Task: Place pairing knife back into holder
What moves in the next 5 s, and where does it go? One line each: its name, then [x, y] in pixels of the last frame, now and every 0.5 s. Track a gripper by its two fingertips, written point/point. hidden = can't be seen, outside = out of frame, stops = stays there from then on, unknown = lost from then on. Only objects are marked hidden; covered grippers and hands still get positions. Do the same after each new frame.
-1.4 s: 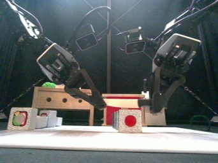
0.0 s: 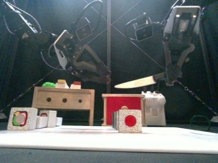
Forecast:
paring knife with black handle: [144, 81] [155, 76] [166, 71] [172, 70] [169, 76] [167, 79] [167, 81] [167, 82] [166, 84] [164, 86] [161, 91]
left gripper: [110, 73]/[109, 83] [108, 74]/[107, 81] [106, 75]/[105, 80] [104, 77]/[103, 80] [103, 79]/[101, 81] [102, 80]/[100, 83] [101, 81]/[99, 83] [101, 81]/[99, 84] [100, 82]/[99, 84] stops
right gripper: [168, 84]/[171, 85] [173, 75]/[177, 75] [177, 66]/[182, 65] [179, 61]/[185, 60] [173, 69]/[179, 68] [172, 71]/[178, 70] [171, 73]/[177, 72] [171, 74]/[177, 73] [170, 75]/[176, 75] [167, 78]/[173, 77] [163, 80]/[169, 79]

